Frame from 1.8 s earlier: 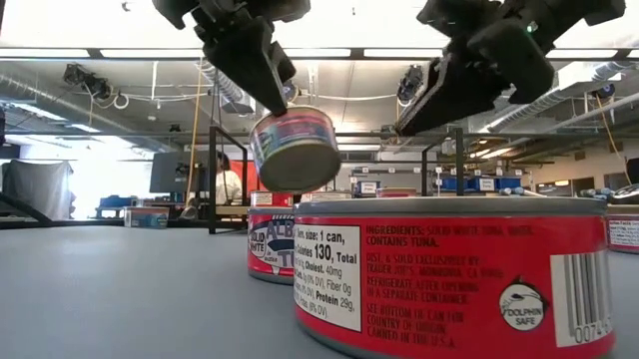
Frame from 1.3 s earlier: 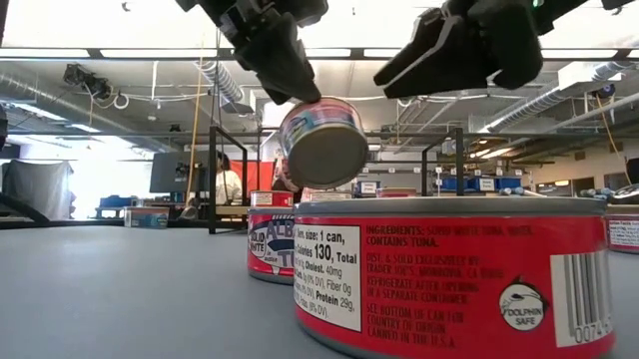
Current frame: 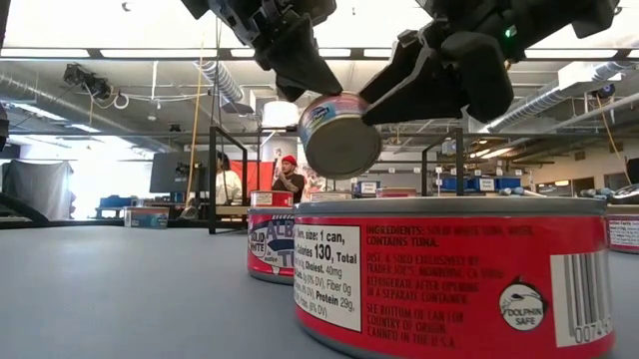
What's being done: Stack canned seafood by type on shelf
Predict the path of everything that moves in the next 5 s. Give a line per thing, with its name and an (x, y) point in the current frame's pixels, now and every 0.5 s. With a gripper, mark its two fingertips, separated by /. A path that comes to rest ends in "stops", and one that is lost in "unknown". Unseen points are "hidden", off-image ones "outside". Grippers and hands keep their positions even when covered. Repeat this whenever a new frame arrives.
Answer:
pink and blue salmon can: (339, 136) (340, 134) (341, 133) (347, 138) (353, 141) (369, 138) (380, 154) (391, 168) stops
robot's left gripper: (340, 90)/(340, 90) (341, 89)/(341, 89) (341, 90)/(340, 87) (330, 81)/(326, 70) (303, 57)/(299, 44) (309, 33)/(306, 21) stops
robot's right gripper: (365, 123)/(356, 105) (356, 139)/(351, 118) (354, 131)/(351, 115) (358, 136)/(356, 119) (363, 140)/(360, 121) (372, 144)/(369, 128) (381, 157)/(379, 143) (392, 172)/(390, 157) (394, 176)/(391, 157) stops

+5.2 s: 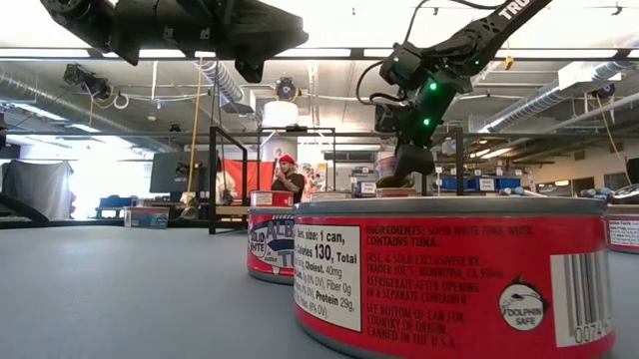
robot's left gripper: (308, 35)/(305, 23) (308, 34)/(304, 22) (308, 34)/(304, 22) (308, 36)/(304, 24) (308, 36)/(304, 24) (308, 36)/(304, 24) (309, 33)/(306, 22) (306, 44)/(306, 44) (302, 46)/(302, 46) (301, 51)/(300, 50) (296, 67)/(296, 66)
robot's right gripper: (396, 178)/(396, 162) (394, 177)/(395, 162) (392, 176)/(395, 160) (387, 170)/(389, 152) (373, 159)/(374, 150) (360, 161)/(360, 160) (356, 164)/(356, 163) (401, 176)/(401, 176) (554, 153)/(554, 153) outside outside

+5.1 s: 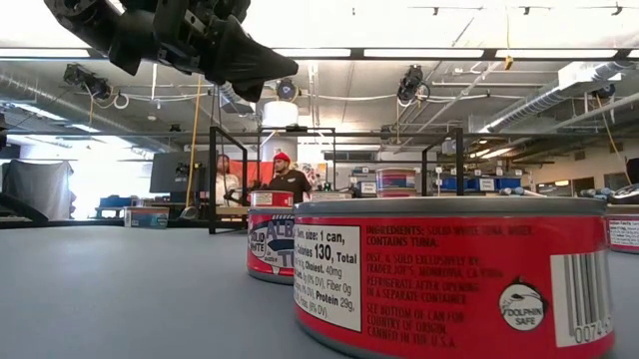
robot's left gripper: (296, 67)/(296, 66) (296, 67)/(295, 67) (295, 68)/(295, 68) (295, 68)/(295, 68) (295, 68)/(295, 68) (295, 68)/(295, 68) (293, 78)/(293, 78) (293, 79)/(293, 78) (290, 86)/(290, 85) (289, 90)/(289, 90) (289, 93)/(289, 93)
robot's right gripper: outside outside outside outside outside (543, 196)/(543, 196) (443, 176)/(443, 176) (451, 162)/(451, 164) (447, 199)/(439, 199) (454, 218)/(444, 214) (448, 218)/(447, 218)

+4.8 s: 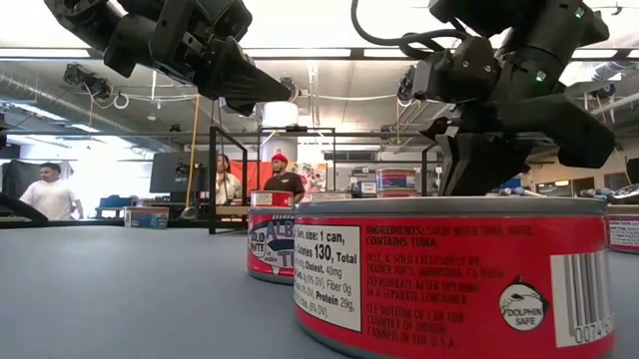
robot's right gripper: (449, 221)/(447, 220) (431, 193)/(431, 193) (456, 186)/(451, 186) (477, 221)/(463, 217) (463, 219)/(462, 219) (431, 164)/(431, 164) (448, 172)/(439, 173) (459, 207)/(449, 204) (466, 218)/(457, 215) (459, 221)/(458, 220) (430, 193)/(430, 193)

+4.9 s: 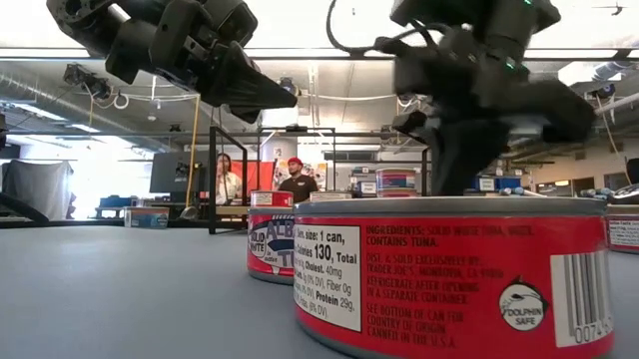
white and green labelled can: hidden hidden hidden hidden hidden hidden (369, 198) (365, 193) (360, 193) (350, 193) hidden
robot's left gripper: (295, 100)/(294, 100) (293, 106)/(292, 106) (320, 156)/(320, 156) (340, 213)/(340, 213) (338, 219)/(338, 219) (338, 219)/(338, 219) (339, 219)/(339, 219) (339, 220)/(339, 220) (336, 224)/(336, 224) (337, 205)/(337, 205) (324, 209)/(324, 209)
robot's right gripper: (439, 205)/(439, 205) (408, 167)/(408, 167) (463, 211)/(463, 211) (424, 222)/(424, 222) (441, 219)/(441, 218) (412, 233)/(412, 233) (400, 193)/(400, 193) (388, 183)/(388, 183) (373, 166)/(373, 166) (373, 171)/(373, 171) (368, 174)/(368, 175)

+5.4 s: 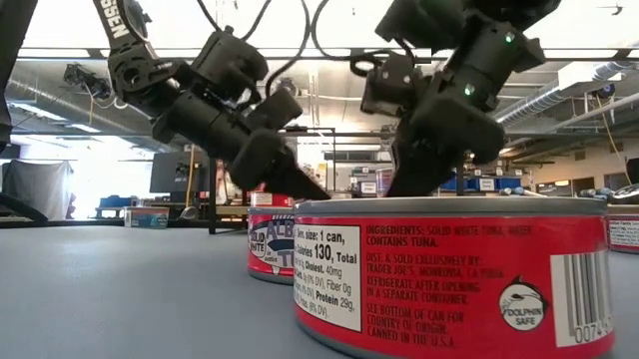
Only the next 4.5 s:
robot's left gripper: (330, 199)/(330, 199) (320, 215)/(320, 215) (332, 196)/(332, 196) (324, 221)/(324, 221) (319, 238)/(319, 238) stops
robot's right gripper: (382, 219)/(382, 219) (353, 206)/(353, 206) (355, 201)/(355, 201) (360, 216)/(360, 216) (344, 194)/(344, 195) (383, 208)/(389, 208) (381, 226)/(392, 223) (383, 245)/(382, 235) (365, 228)/(368, 225) (353, 191)/(361, 201)

